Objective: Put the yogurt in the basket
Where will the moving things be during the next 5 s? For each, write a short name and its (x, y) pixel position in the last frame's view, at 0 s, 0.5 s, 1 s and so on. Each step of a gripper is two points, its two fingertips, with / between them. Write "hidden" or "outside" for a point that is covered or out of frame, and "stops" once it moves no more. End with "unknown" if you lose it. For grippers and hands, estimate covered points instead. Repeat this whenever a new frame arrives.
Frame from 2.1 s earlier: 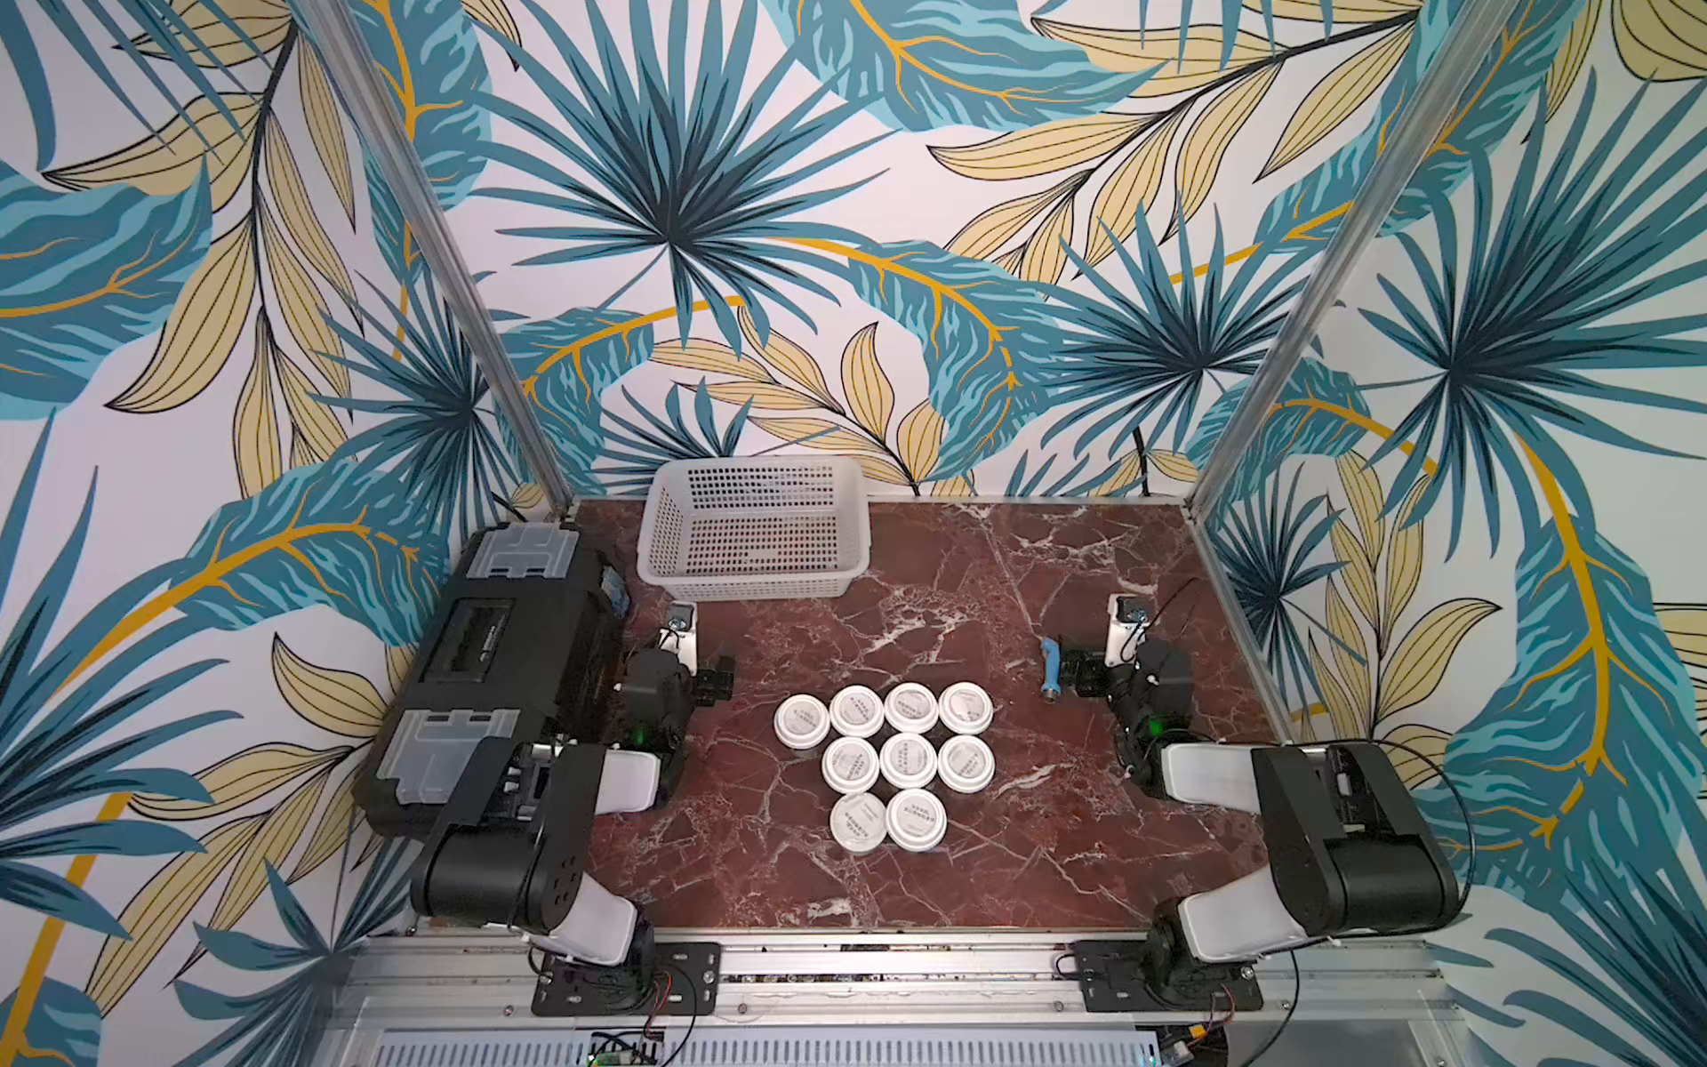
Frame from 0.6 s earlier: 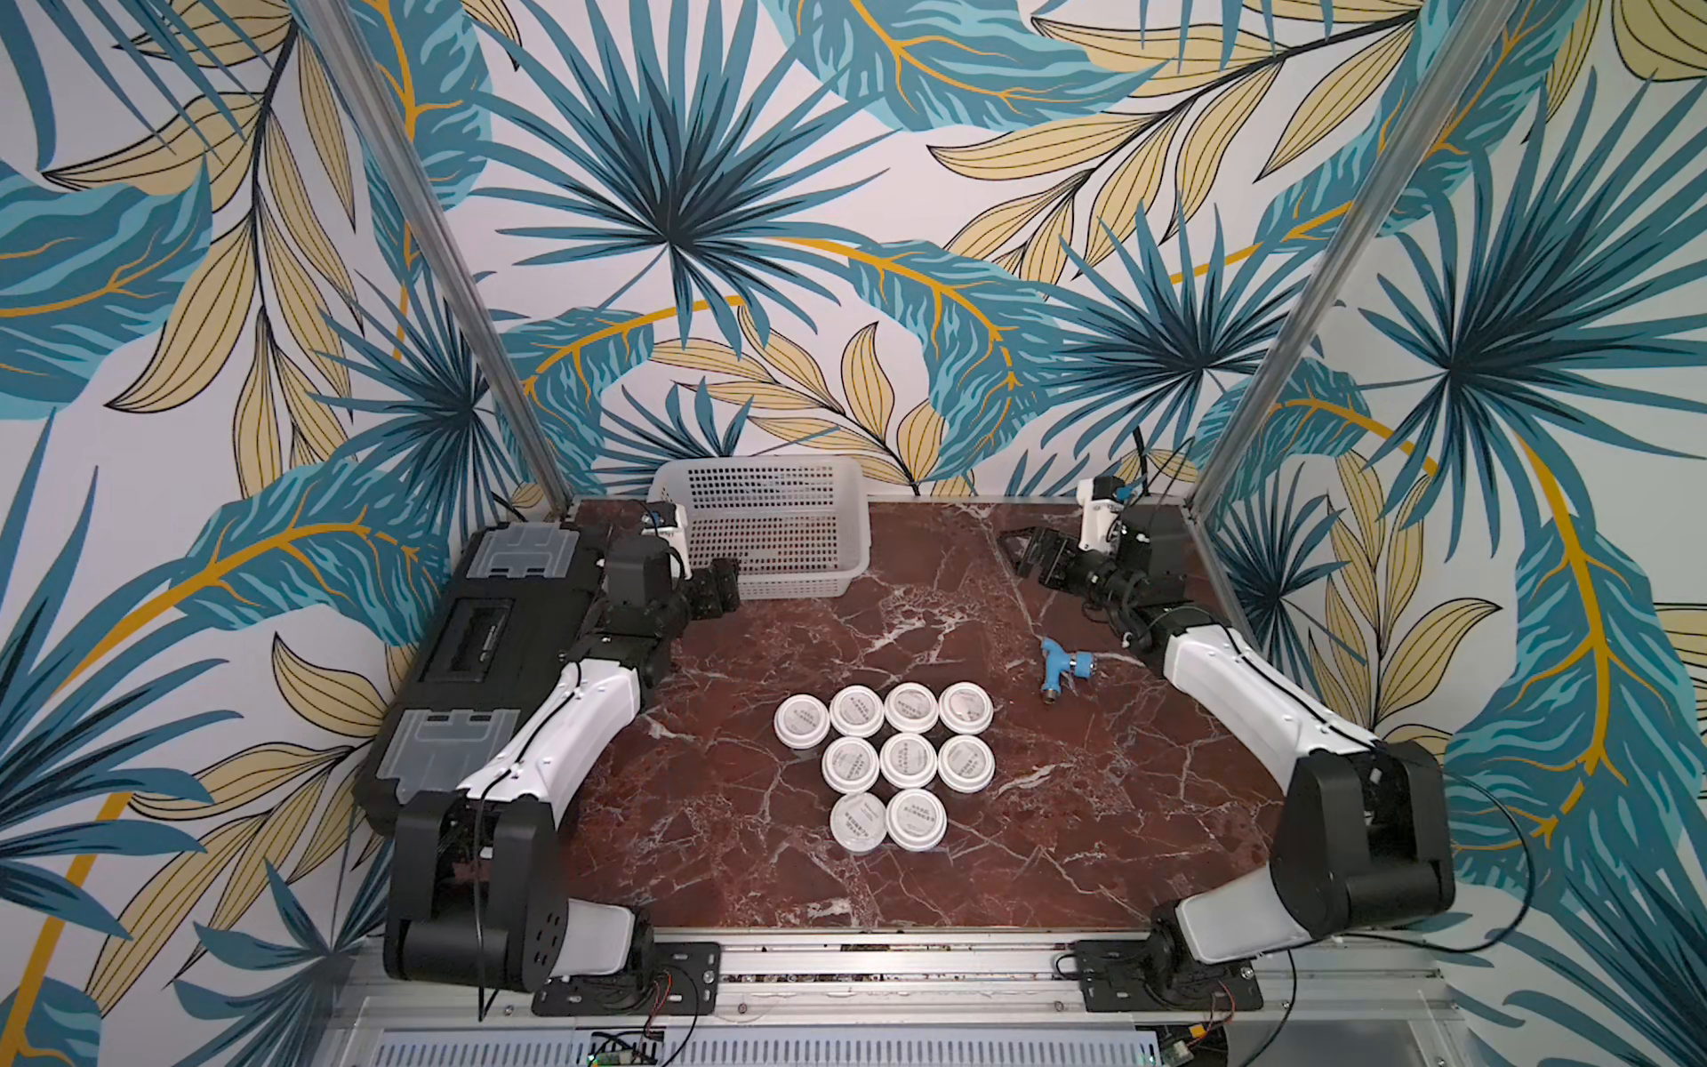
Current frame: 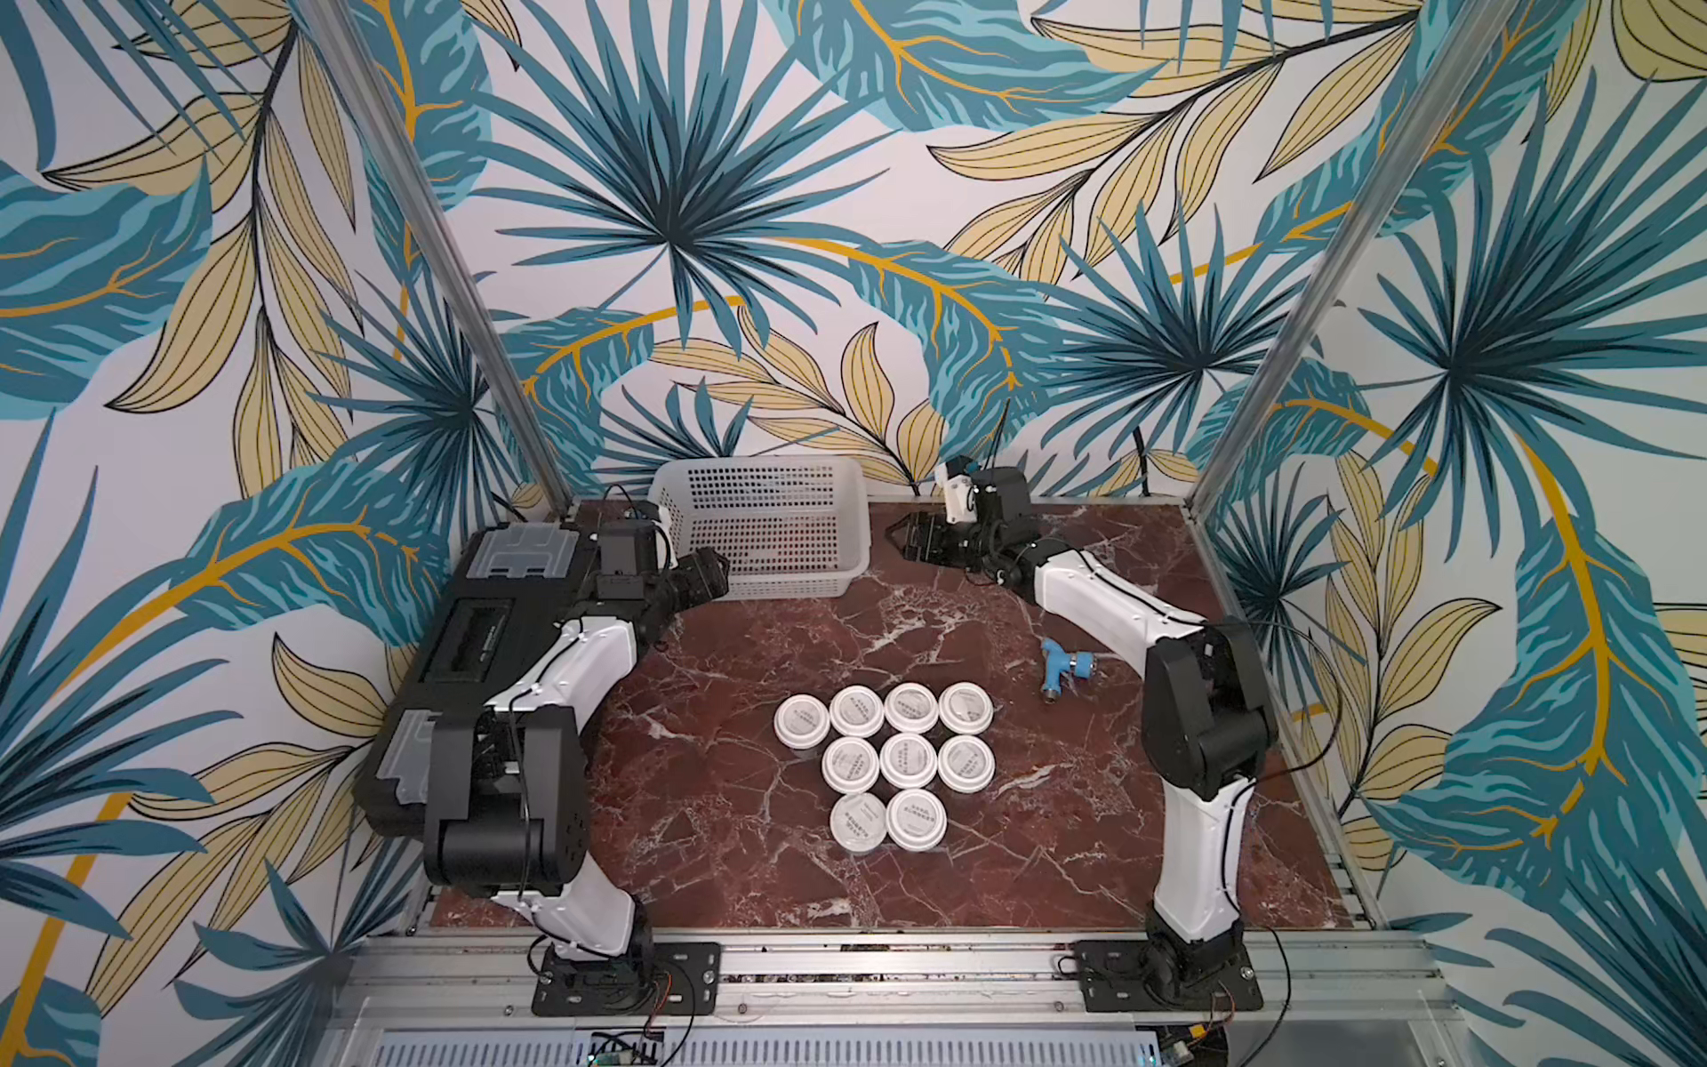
white plastic basket: (755, 525) (756, 525) (757, 527) (767, 540) (803, 566) (840, 583) (873, 589) (877, 592) stops
robot's left gripper: (683, 578)/(726, 562) (685, 577)/(726, 562) (685, 577)/(727, 562) (678, 577)/(722, 563) (676, 580)/(721, 566) (681, 582)/(724, 568) (715, 606)/(757, 594) (746, 603)/(788, 593) stops
robot's right gripper: (886, 532)/(922, 538) (850, 545)/(879, 550) (851, 554)/(865, 557) (866, 564)/(873, 565) (916, 572)/(924, 574) (965, 603)/(974, 605) (993, 616)/(1002, 617) (999, 622)/(1011, 624) (994, 630)/(1006, 632) (997, 638)/(1007, 639) (987, 644)/(1014, 649)

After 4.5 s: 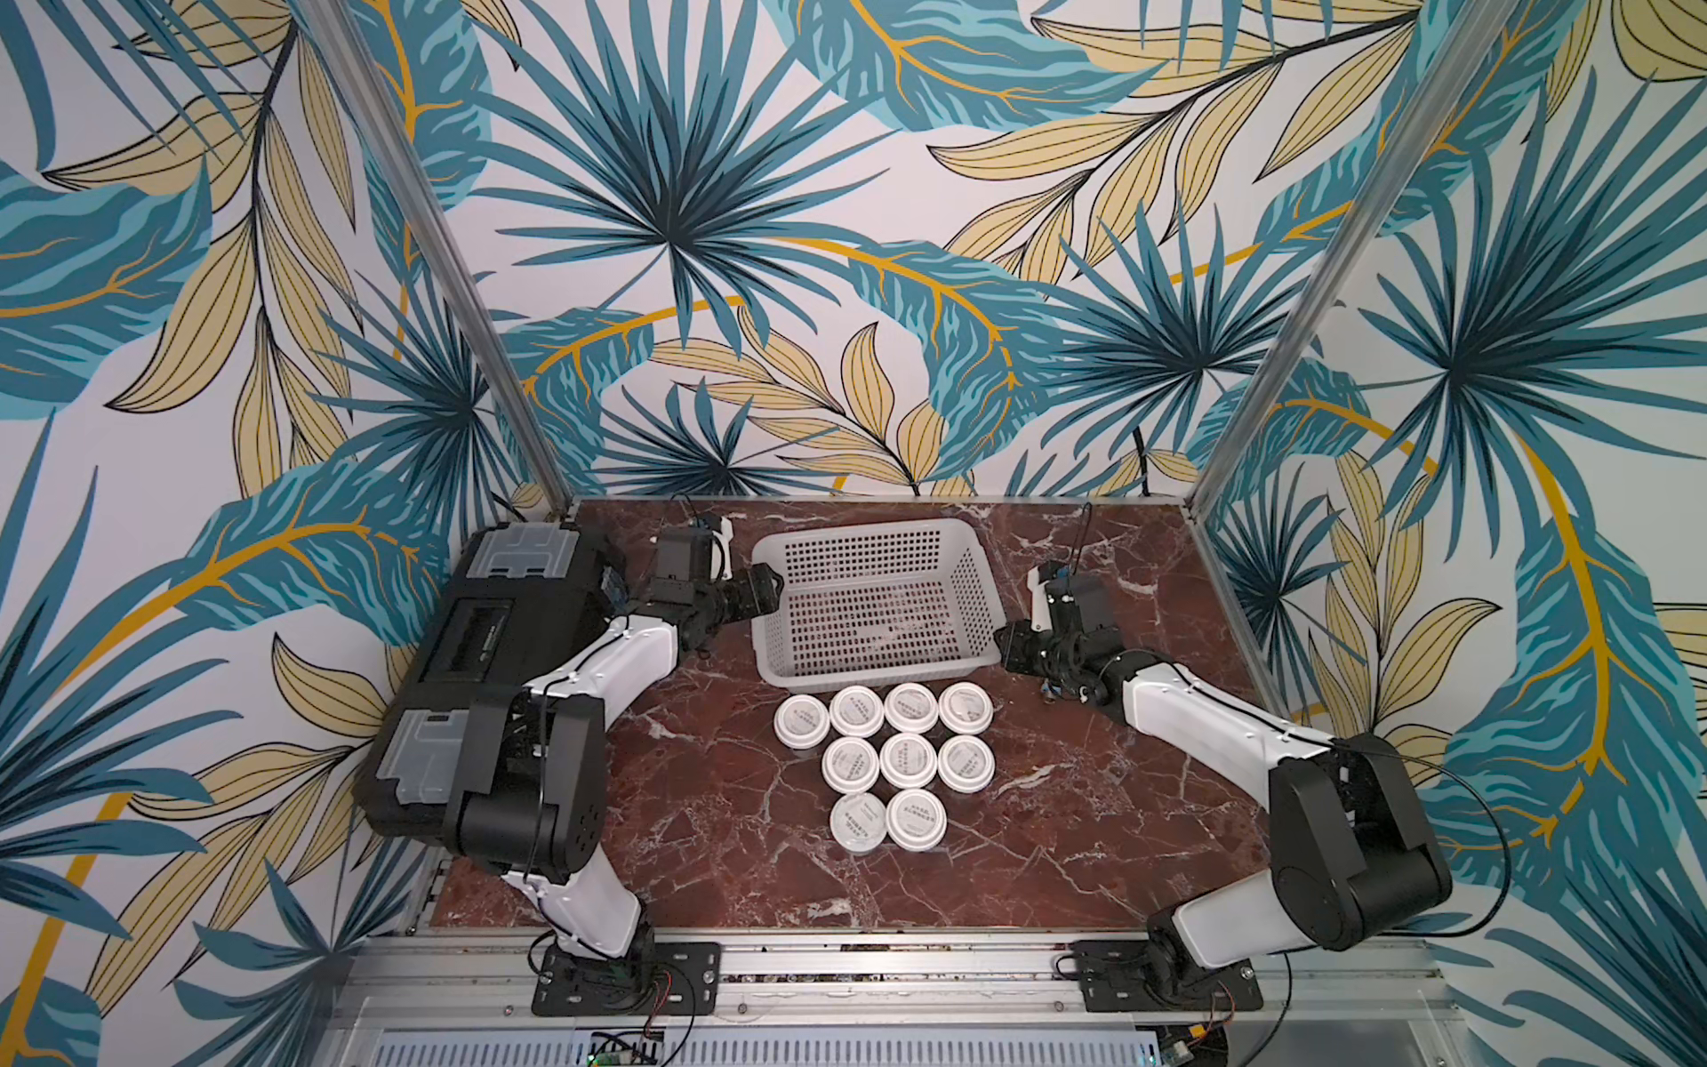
robot's left gripper: (737, 591)/(781, 581) (751, 591)/(792, 580) (766, 571)/(806, 562) (778, 558)/(817, 550) (744, 531)/(800, 526) (731, 597)/(787, 589) (735, 614)/(789, 606) (733, 631)/(786, 622) (733, 637)/(787, 629) (728, 675)/(786, 678) (748, 714)/(809, 729)
robot's right gripper: (998, 639)/(1007, 641) (987, 644)/(1014, 649) (982, 656)/(1002, 660) (974, 661)/(1006, 668) (993, 637)/(1054, 642) (990, 599)/(1051, 605) (967, 603)/(1022, 610) (954, 598)/(1004, 604) (947, 589)/(995, 595) (1005, 570)/(1070, 570) (1035, 626)/(1104, 625)

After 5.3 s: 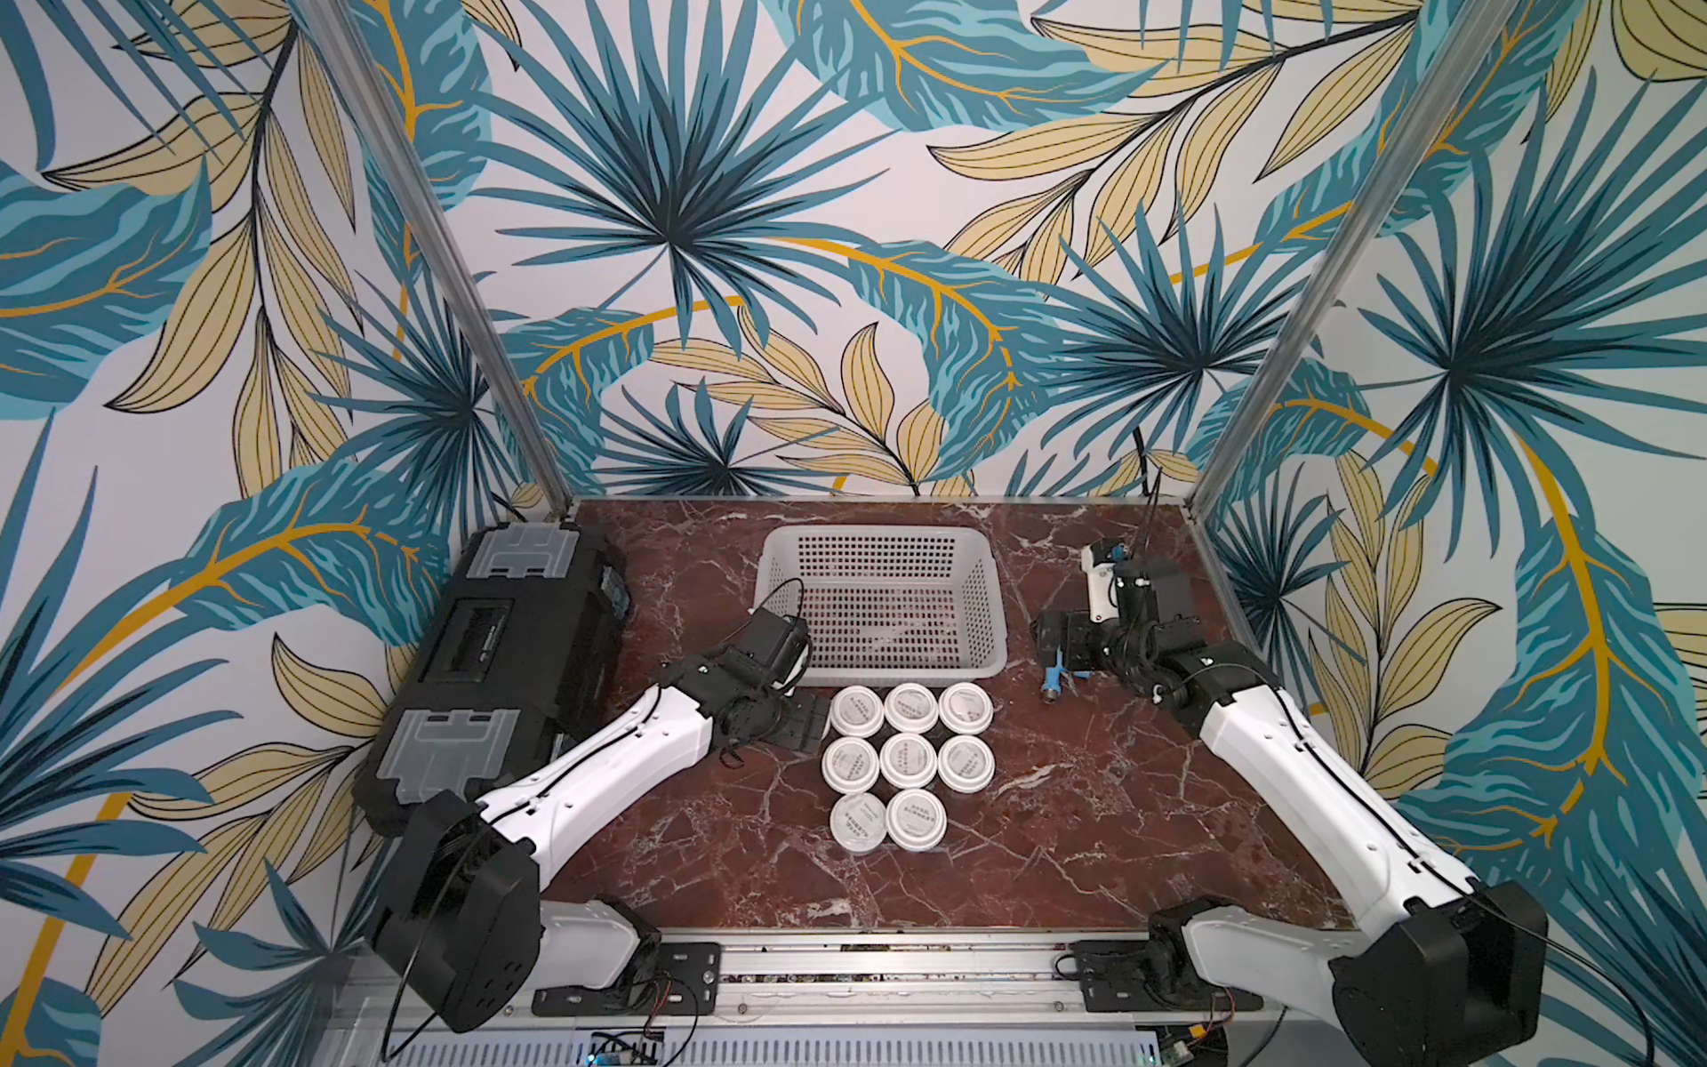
white yogurt cup: (800, 723) (800, 723) (800, 723) (800, 723) (800, 723) (800, 723) (794, 719) (790, 696) (796, 623) (803, 591) (811, 574)
robot's left gripper: (762, 711)/(821, 727) (773, 704)/(830, 721) (774, 706)/(827, 722) (776, 708)/(833, 725) (777, 714)/(830, 730) (779, 714)/(827, 729) (767, 714)/(814, 730) (763, 690)/(812, 706) (771, 596)/(821, 614) (791, 564)/(836, 581) (795, 558)/(837, 570)

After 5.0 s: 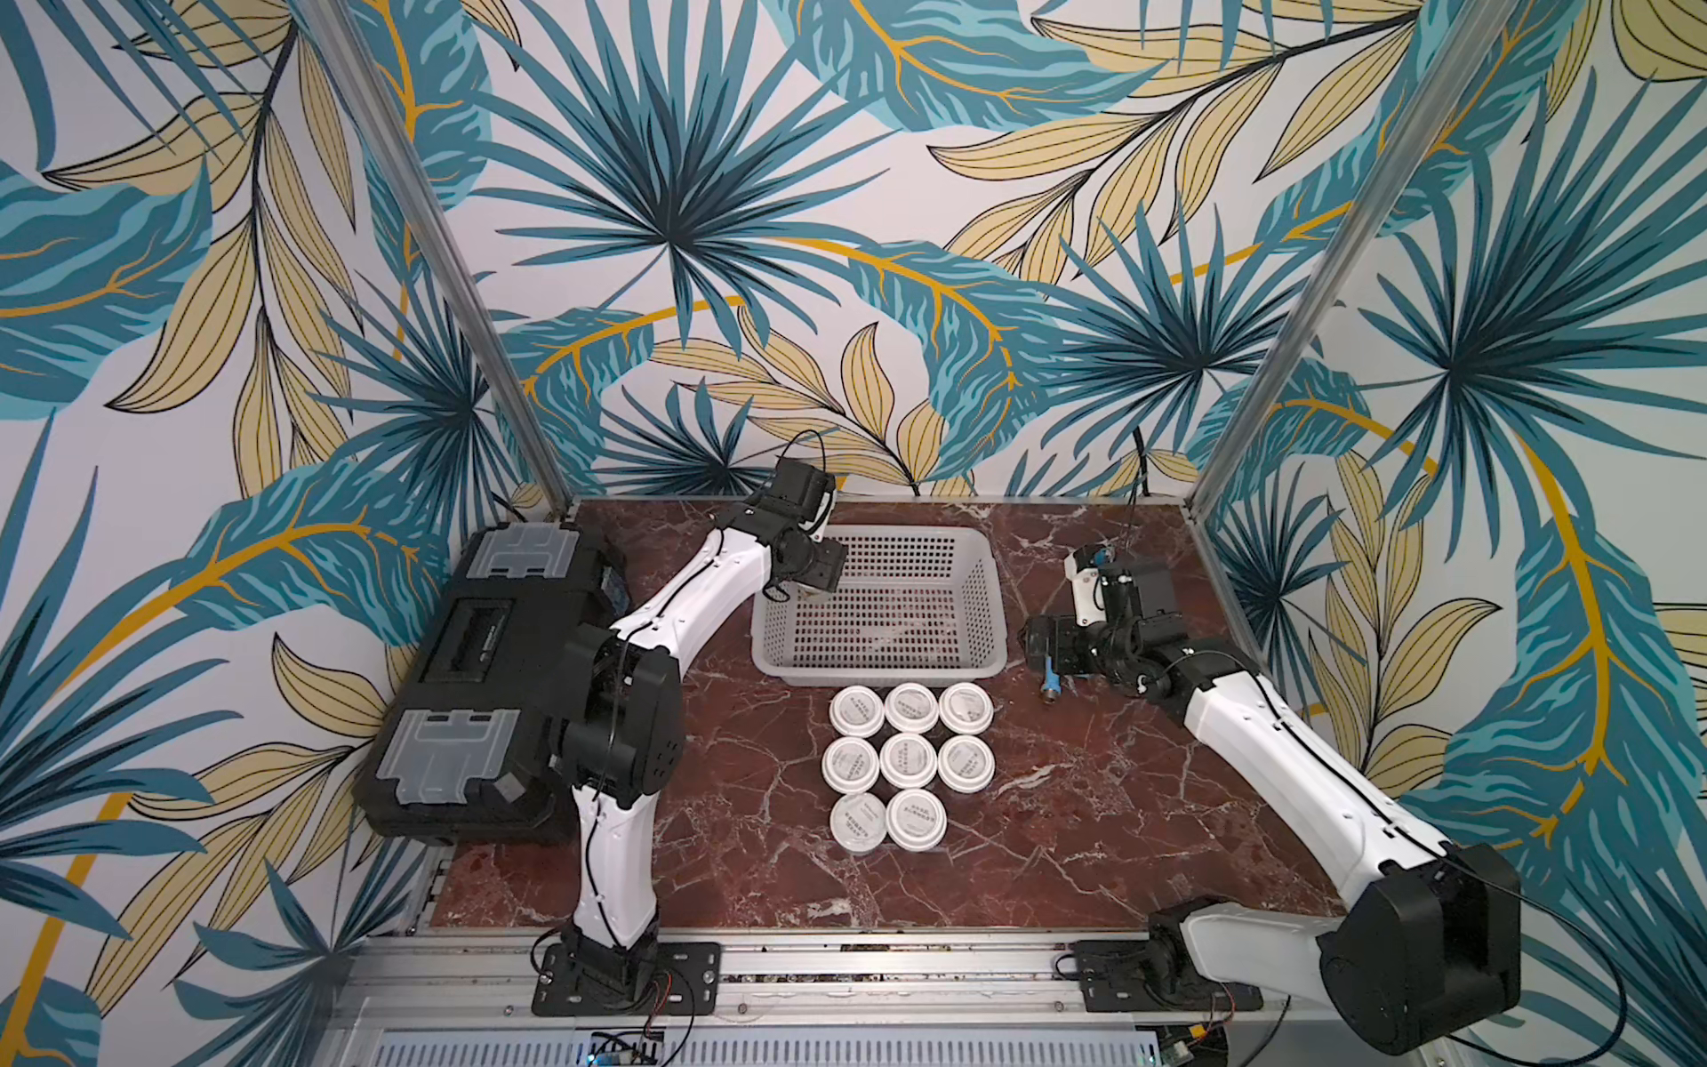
robot's left gripper: (795, 558)/(837, 570) (799, 558)/(840, 569) (796, 568)/(837, 579) (792, 568)/(833, 580) (784, 565)/(833, 580) (781, 552)/(828, 566) (807, 546)/(850, 560) (782, 613)/(832, 627) (811, 659)/(859, 675) (801, 674)/(849, 689) (766, 666)/(815, 673)
robot's right gripper: (1020, 636)/(1086, 633) (1018, 638)/(1083, 635) (1015, 639)/(1079, 636) (1014, 639)/(1078, 637) (1013, 640)/(1077, 637) (1012, 640)/(1076, 637) (1009, 641)/(1069, 639) (987, 666)/(1048, 652) (980, 687)/(1039, 670) (959, 762)/(1015, 732) (917, 815)/(969, 773)

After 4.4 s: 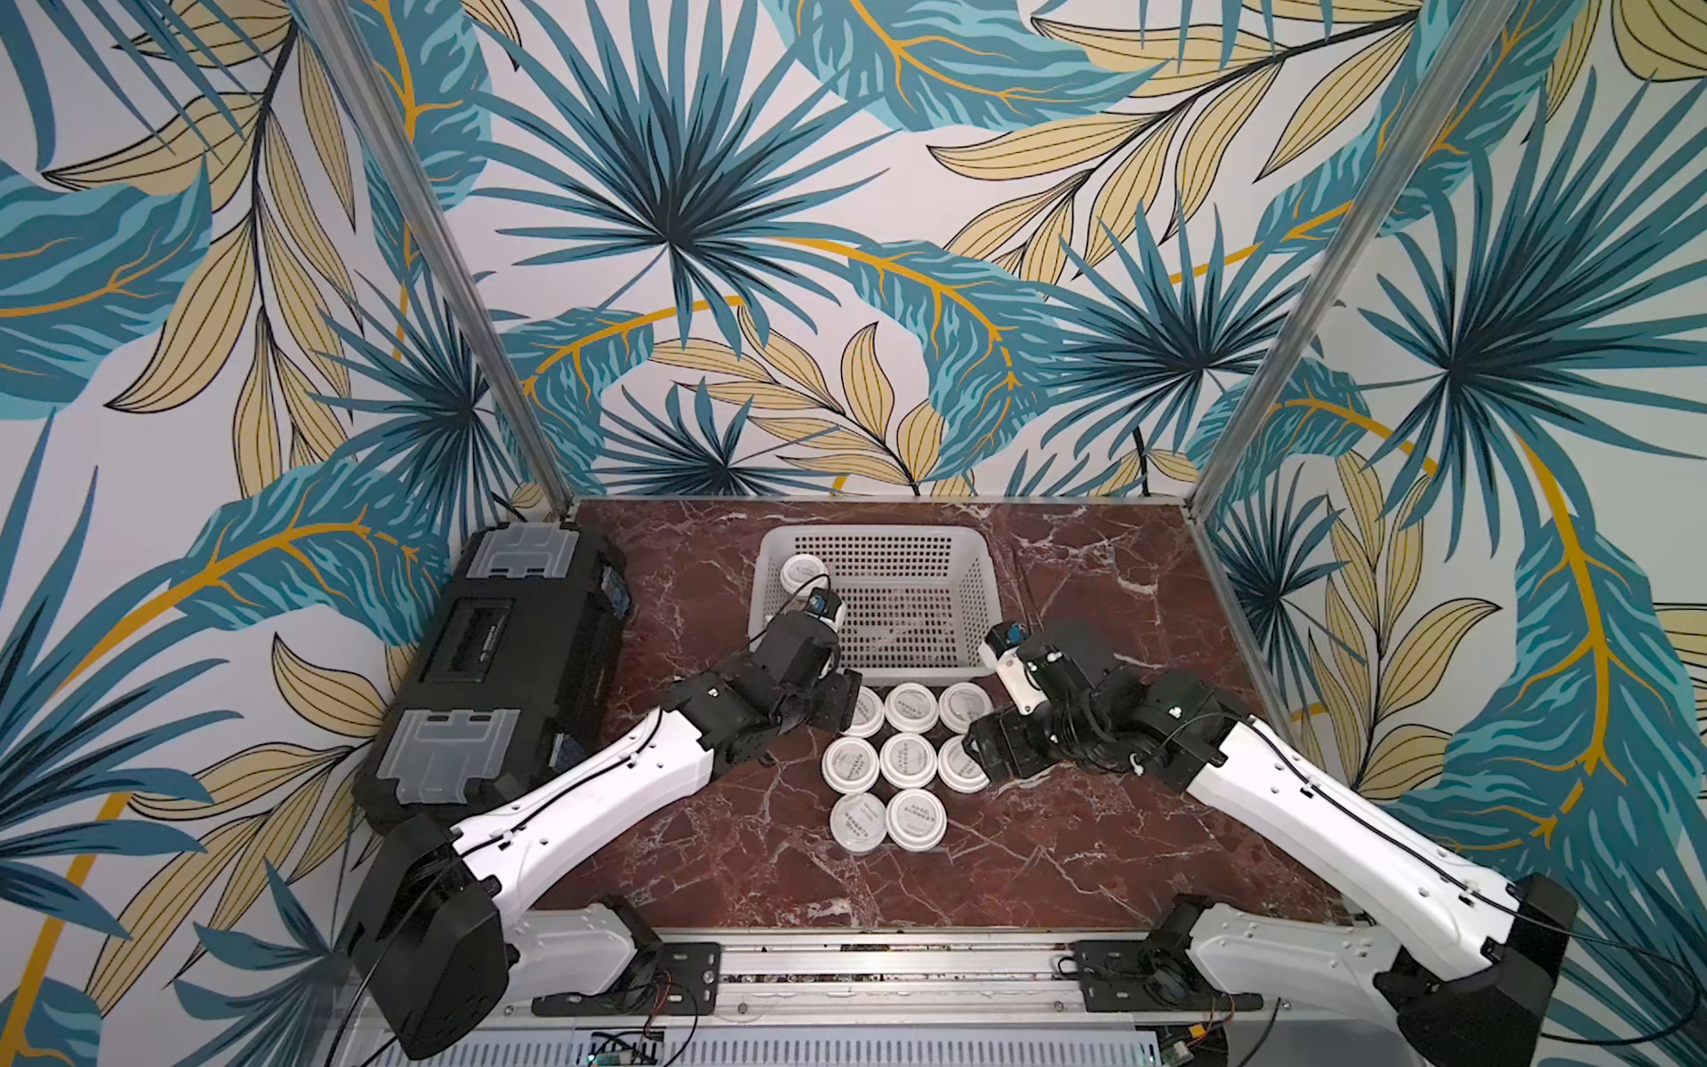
robot's left gripper: (809, 669)/(857, 685) (770, 667)/(819, 675) stops
robot's right gripper: (966, 747)/(1023, 720) (922, 807)/(975, 765) (903, 819)/(949, 784) (893, 829)/(938, 794) (899, 825)/(945, 793) (896, 827)/(945, 795) (895, 832)/(945, 798) (894, 837)/(943, 802) (901, 838)/(947, 805) (909, 835)/(949, 806) (910, 818)/(950, 787)

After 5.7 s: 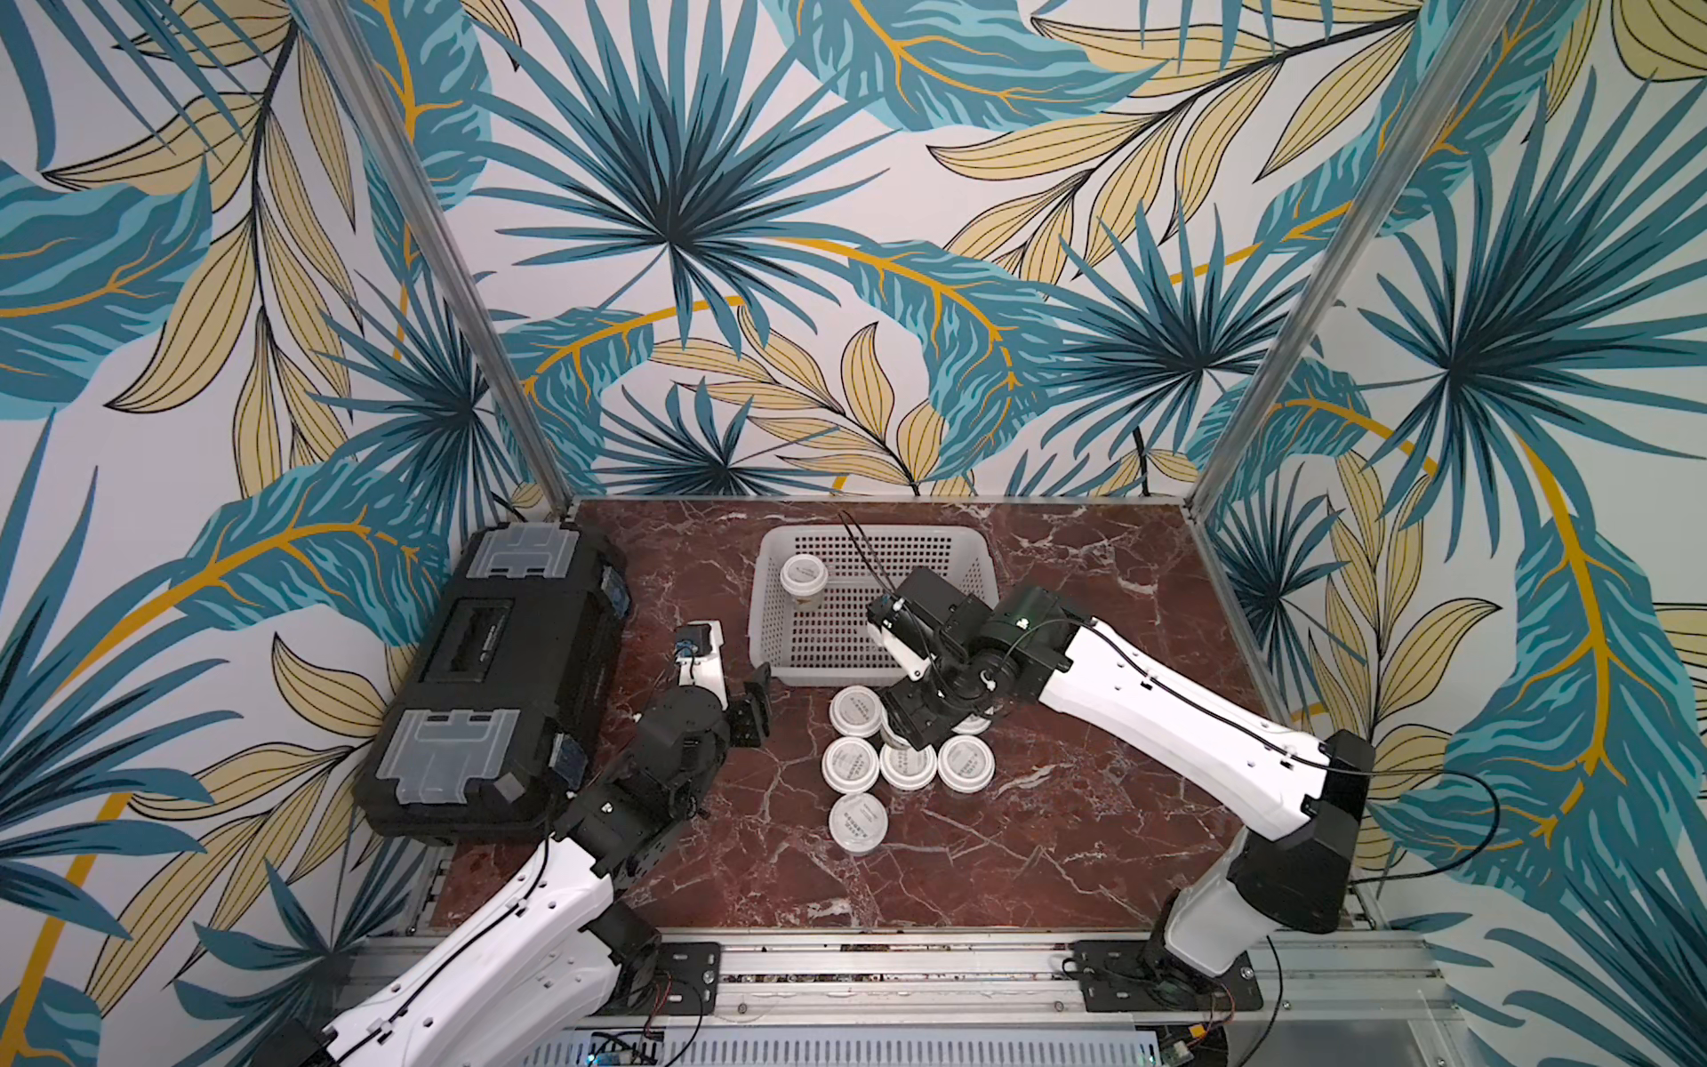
white yogurt cup: (912, 718) (888, 646) (874, 610) (867, 585) (858, 587) (864, 590) (866, 605) (867, 619) stops
robot's right gripper: (897, 725)/(937, 696) (875, 652)/(915, 628) (855, 614)/(894, 595) (844, 585)/(884, 570) (836, 583)/(875, 571) (844, 586)/(882, 576) (845, 602)/(884, 592) (845, 606)/(886, 594) (844, 607)/(886, 595) (843, 609)/(885, 597) (843, 619)/(895, 606)

